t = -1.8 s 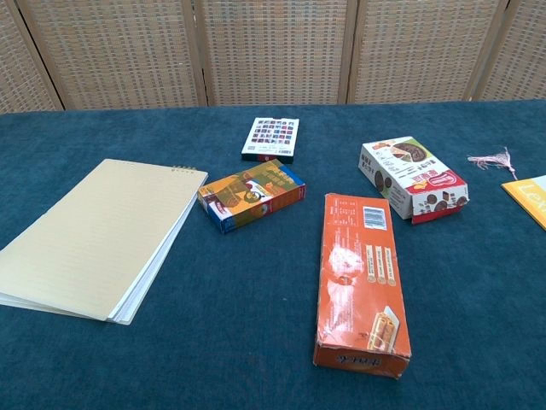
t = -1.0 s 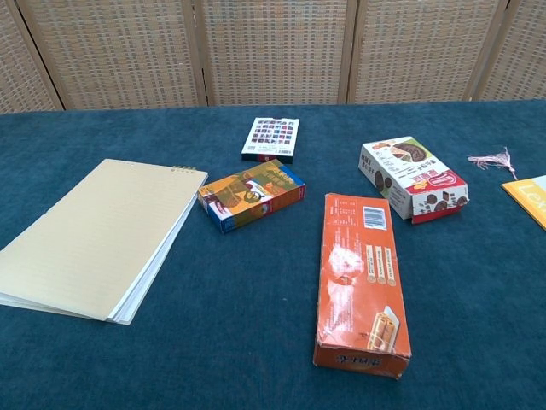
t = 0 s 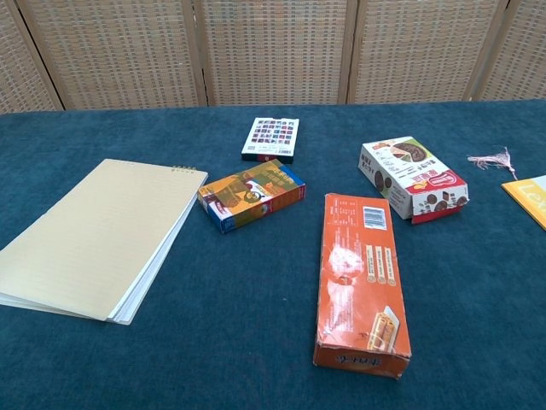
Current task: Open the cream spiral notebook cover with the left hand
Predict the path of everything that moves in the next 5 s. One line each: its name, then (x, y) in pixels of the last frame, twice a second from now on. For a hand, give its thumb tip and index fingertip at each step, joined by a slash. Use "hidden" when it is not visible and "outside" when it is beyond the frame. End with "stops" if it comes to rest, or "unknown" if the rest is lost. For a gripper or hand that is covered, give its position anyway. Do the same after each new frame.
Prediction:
cream spiral notebook: (96, 238) (96, 238) (96, 238) (96, 238) (96, 238) (96, 238) (97, 238) (100, 234) (111, 223) (125, 211) (127, 207)
left robot hand: outside (0, 295)/(36, 196) (0, 302)/(48, 205) (7, 310)/(65, 216) (19, 308)/(76, 221) (29, 306)/(84, 224) (36, 305)/(90, 225) (43, 299)/(94, 223) (56, 281)/(103, 215) (72, 255)/(117, 200) (76, 229)/(119, 183)

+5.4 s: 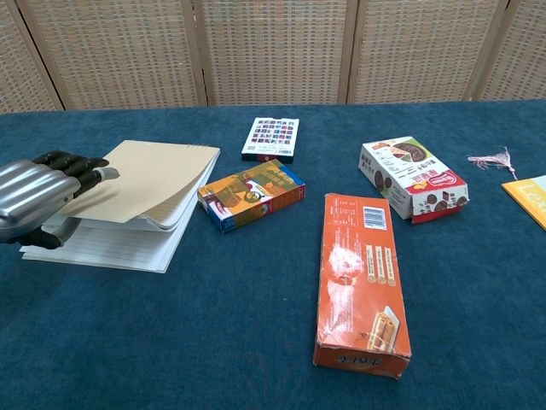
cream spiral notebook: (127, 204) (126, 202) (126, 202) (125, 200) (120, 202) (108, 209) (95, 228) (83, 251) (69, 283) (58, 319) (52, 339)
left robot hand: (78, 218)/(118, 175) (80, 205)/(117, 164) (84, 187)/(116, 158) (84, 163)/(102, 155) (77, 158)/(94, 152) (62, 174)/(81, 168) (50, 201)/(73, 195) (36, 232)/(64, 225) (12, 272)/(38, 263) (0, 322)/(7, 313) (0, 336)/(0, 328)

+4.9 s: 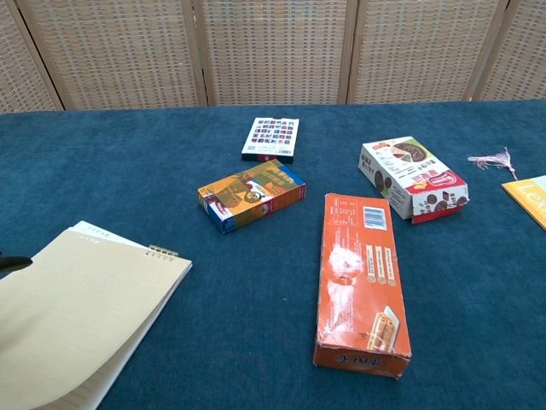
cream spiral notebook: (52, 340) (51, 337) (55, 313) (65, 285) (73, 272) (78, 258) (82, 249) (90, 242) (109, 237) (117, 248) (117, 260)
left robot hand: (0, 348)/(0, 340) (0, 288)/(0, 278) (10, 193)/(38, 184) (66, 106)/(86, 120) (102, 103)/(116, 109) (108, 83)/(120, 89) (108, 69)/(119, 74) (122, 70)/(133, 66) (145, 94)/(167, 30) (137, 100)/(161, 3) (77, 80)/(95, 0)

